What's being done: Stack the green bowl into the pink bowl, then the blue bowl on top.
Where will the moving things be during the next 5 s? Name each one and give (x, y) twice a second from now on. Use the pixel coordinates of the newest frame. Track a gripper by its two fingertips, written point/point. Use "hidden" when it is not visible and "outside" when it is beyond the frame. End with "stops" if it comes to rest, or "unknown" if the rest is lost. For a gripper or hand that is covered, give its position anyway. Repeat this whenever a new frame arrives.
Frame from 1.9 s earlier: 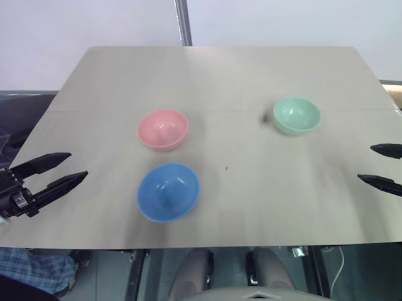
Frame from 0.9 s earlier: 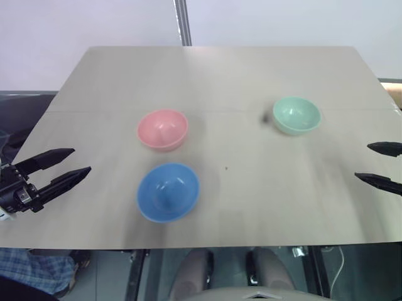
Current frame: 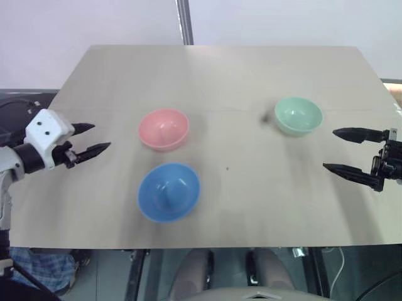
pink bowl: (163, 130) (161, 130) (159, 127) (157, 123) (178, 126) (209, 136) (240, 147) (228, 162) (231, 167) stops
blue bowl: (168, 192) (168, 192) (168, 192) (168, 192) (168, 192) (168, 192) (168, 192) (168, 192) (163, 195) (161, 196) (160, 197)
left gripper: (95, 125)/(111, 143) (134, 127)/(138, 148) (141, 133)/(144, 146) (149, 140)/(151, 145) (167, 144)/(168, 148) (192, 153)/(190, 156) (216, 162)/(212, 165) (208, 171)/(203, 175) (210, 151)/(199, 166) (169, 123)/(166, 143) (125, 115)/(130, 135)
right gripper: (332, 132)/(323, 164) (334, 132)/(323, 164) (334, 131)/(324, 163) (335, 131)/(324, 163) (335, 130)/(324, 162) (335, 130)/(324, 162) (335, 130)/(323, 162) (336, 129)/(323, 161) (336, 130)/(323, 162) (338, 130)/(325, 161) (326, 127)/(315, 155)

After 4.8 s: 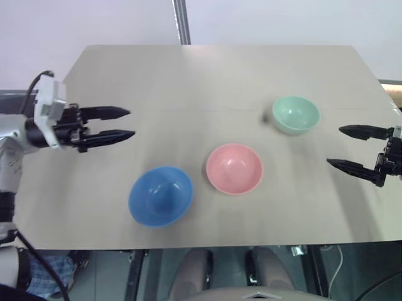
green bowl: (296, 115) (294, 114) (292, 112) (269, 123) (245, 134) (225, 147) (228, 153) (231, 160) (233, 165) stops
left gripper: (131, 112)/(136, 133) (116, 118)/(122, 138) (107, 128)/(116, 147) (114, 130)/(120, 150) (120, 132)/(125, 152) (126, 133)/(129, 153) (124, 140)/(127, 160) (123, 146)/(125, 167) (122, 156)/(123, 177) (125, 177)/(122, 199) (135, 174)/(133, 197)
right gripper: (339, 129)/(326, 159) (308, 124)/(297, 150) (286, 120)/(277, 140) (267, 136)/(260, 150) (248, 152)/(242, 160) (232, 168)/(228, 171) (259, 153)/(254, 164) (286, 138)/(280, 158) (309, 126)/(303, 154) (315, 125)/(312, 160) (315, 122)/(311, 157)

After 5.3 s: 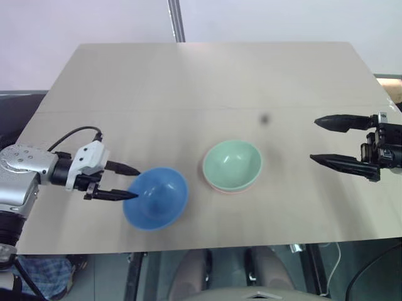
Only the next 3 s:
blue bowl: (156, 199) (150, 206) (144, 216) (171, 177) (212, 147) (226, 150) (233, 161)
left gripper: (141, 173)/(139, 196) (143, 178)/(145, 193) (145, 184)/(148, 189) (166, 151)/(169, 154) (200, 125)/(204, 128) (209, 127)/(214, 133) (205, 125)/(214, 144)

